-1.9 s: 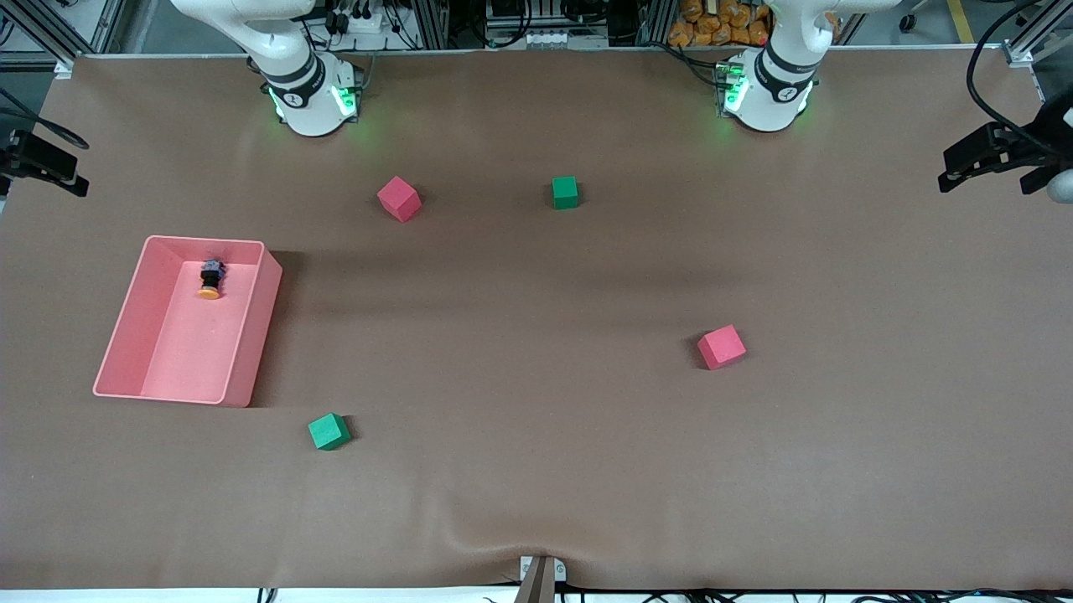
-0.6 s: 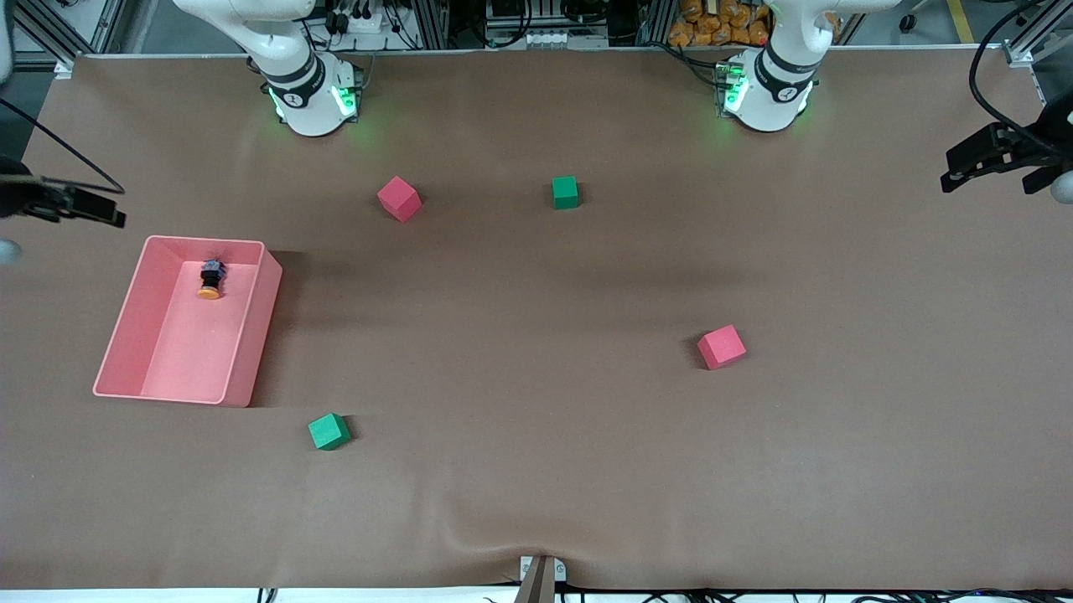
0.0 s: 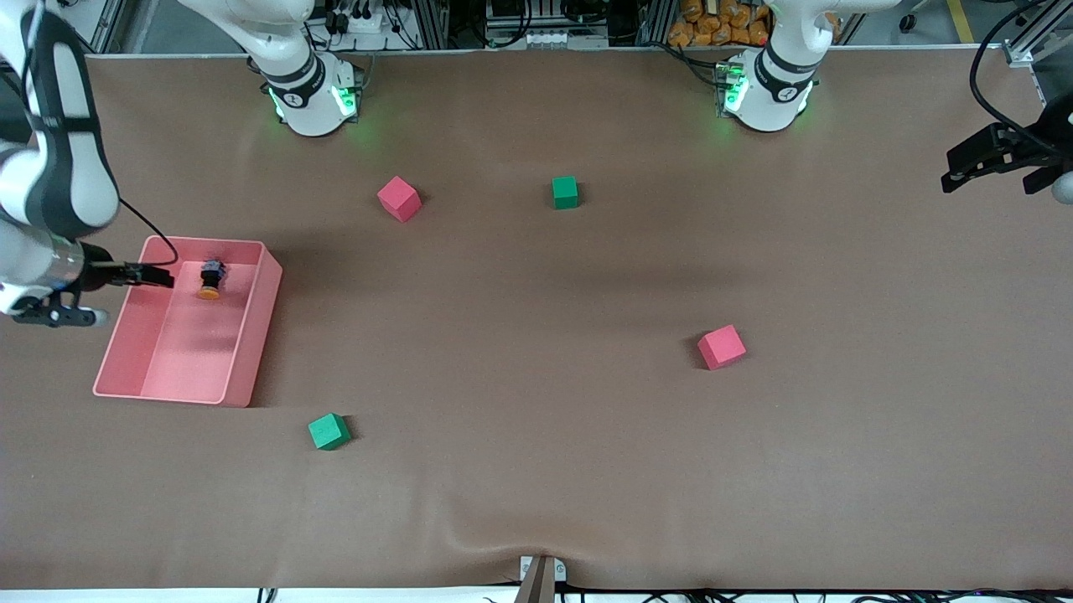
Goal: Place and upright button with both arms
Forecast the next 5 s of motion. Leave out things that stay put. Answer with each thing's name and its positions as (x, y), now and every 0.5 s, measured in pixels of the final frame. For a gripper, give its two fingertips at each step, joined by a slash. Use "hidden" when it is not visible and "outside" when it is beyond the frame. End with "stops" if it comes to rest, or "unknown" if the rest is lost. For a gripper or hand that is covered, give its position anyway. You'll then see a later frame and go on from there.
black push button with orange cap: (211, 278) (211, 278) (211, 278) (211, 278) (211, 278) (210, 280) (187, 290) (256, 308) (336, 326) (415, 344) (449, 341)
robot's right gripper: (122, 280)/(169, 282) (160, 293)/(202, 294) (183, 281)/(224, 281) (186, 273)/(225, 272) (191, 271)/(227, 270) (206, 272)/(223, 271) (185, 284)/(202, 281) (154, 315)/(174, 309) (247, 346)/(267, 336) (401, 344)/(421, 337) (479, 327)/(498, 322)

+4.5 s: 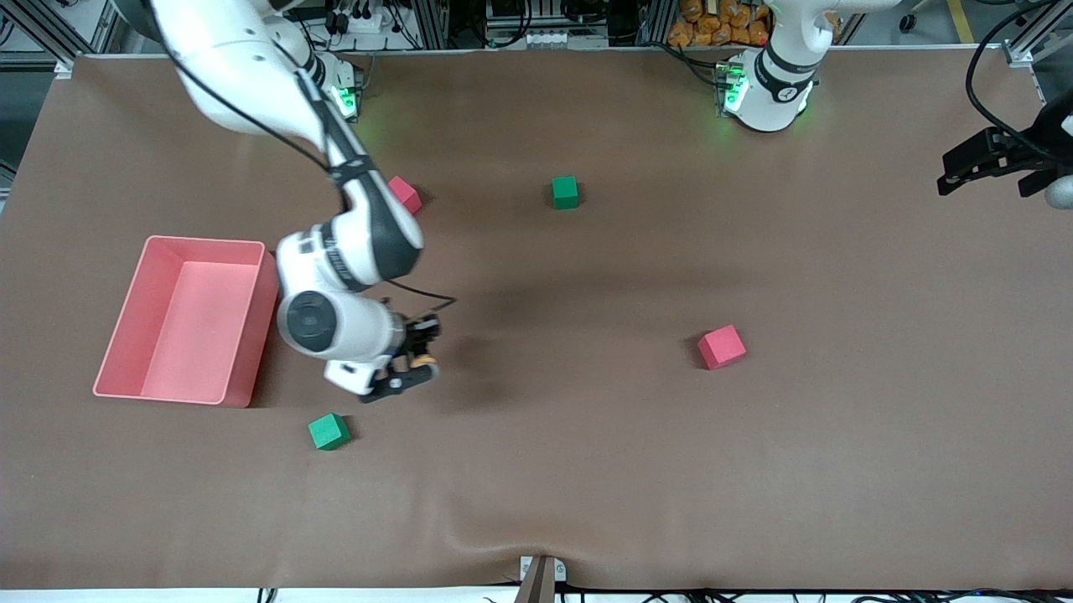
black push button with orange cap: (421, 345) (452, 340) (482, 336) (508, 333) stops
robot's left gripper: (943, 189)/(1019, 189) (942, 189)/(1017, 190) (938, 192)/(1012, 193) (937, 193)/(1011, 194) (937, 193)/(1011, 194) (922, 193)/(994, 196) (863, 216)/(931, 223) (756, 254)/(820, 255) (656, 281)/(714, 278) (574, 298)/(628, 296) (533, 311)/(584, 311)
robot's right gripper: (410, 344)/(429, 336) (482, 326)/(501, 322) (489, 324)/(508, 324) (499, 321)/(518, 322) (488, 328)/(528, 329) (483, 335)/(527, 336) (396, 342)/(443, 343) (245, 336)/(295, 337) (70, 274)/(133, 274) (28, 181)/(96, 178) (48, 180)/(115, 177)

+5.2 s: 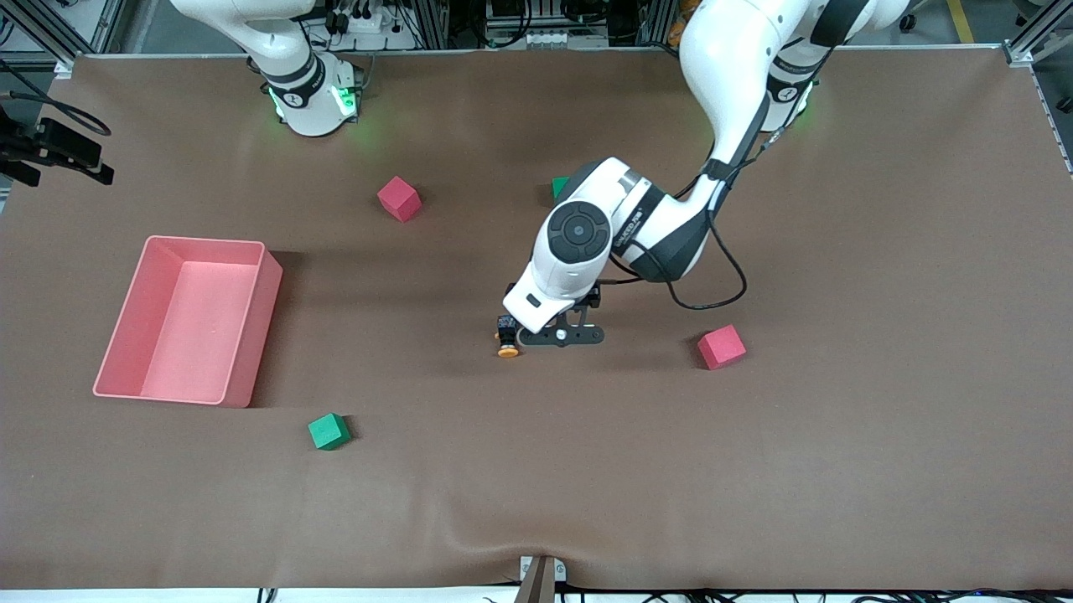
black push button with orange cap: (508, 335) (508, 335) (508, 335) (508, 335) (508, 335) (508, 335) (508, 335) (508, 335) (508, 335) (511, 339) (522, 352)
robot's left gripper: (523, 309)/(572, 307) (505, 319)/(553, 318) (493, 320)/(538, 319) (484, 318)/(529, 318) (483, 327)/(527, 328) (485, 332)/(526, 333) (487, 332)/(526, 333) (488, 332)/(524, 333) (494, 332)/(519, 333) (496, 334)/(515, 334) (500, 345)/(521, 345)
robot's right gripper: (41, 180)/(109, 178) (26, 193)/(95, 193) (31, 202)/(101, 202) stops

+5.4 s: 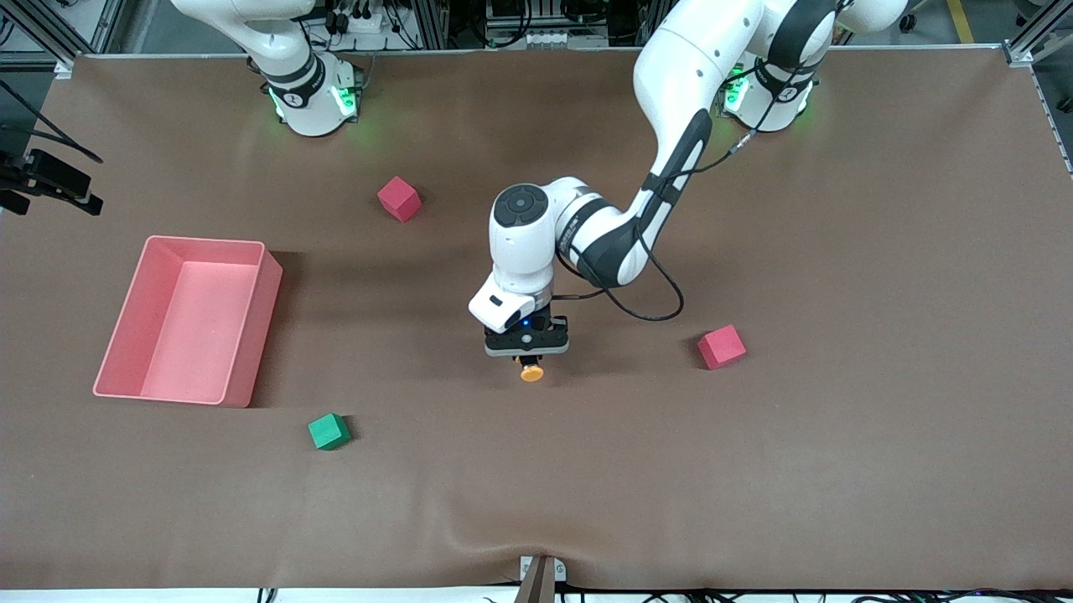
black push button with orange cap: (530, 362) (531, 355) (533, 349) (535, 345) (536, 339) (536, 334) (538, 332) stops
robot's left gripper: (514, 356)/(536, 355) (516, 361)/(538, 356) (513, 352)/(534, 348) (526, 349)/(547, 344) (523, 346)/(543, 341) (529, 341)/(548, 336) (531, 341)/(550, 336) (531, 340)/(550, 334) (522, 339)/(555, 330) (510, 335)/(553, 323) (508, 315)/(550, 302)

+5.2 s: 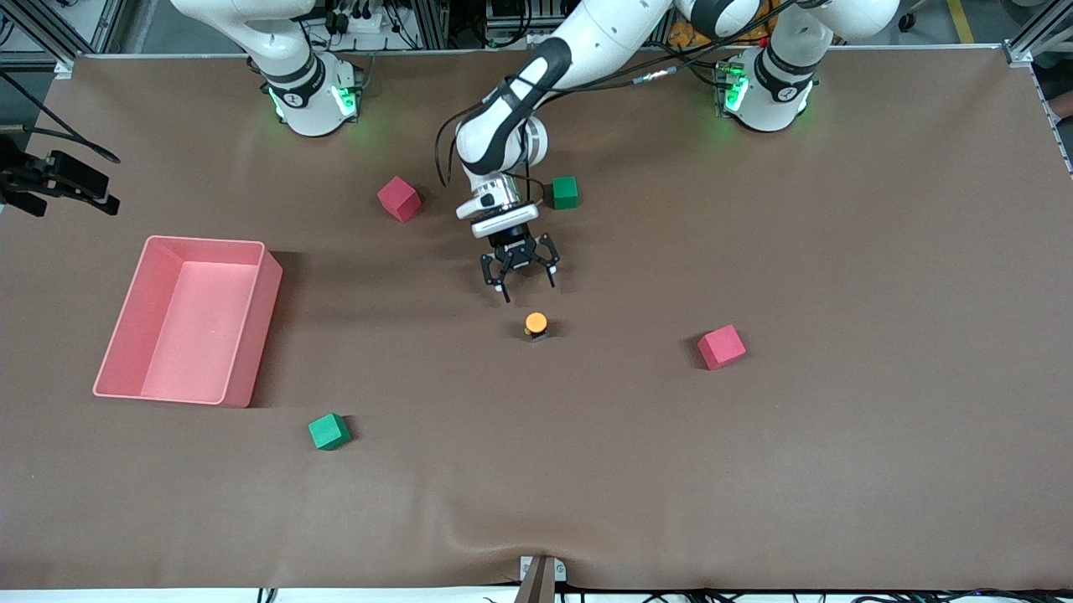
robot's left gripper: (511, 303)/(552, 289) (517, 290)/(561, 271) (559, 296)/(610, 273) (633, 326)/(691, 306) (745, 339)/(810, 327) (847, 309)/(917, 306) (903, 209)/(977, 206) (945, 185)/(1022, 184) (949, 189)/(1026, 187) (959, 199)/(1035, 197) (964, 202)/(1039, 198)

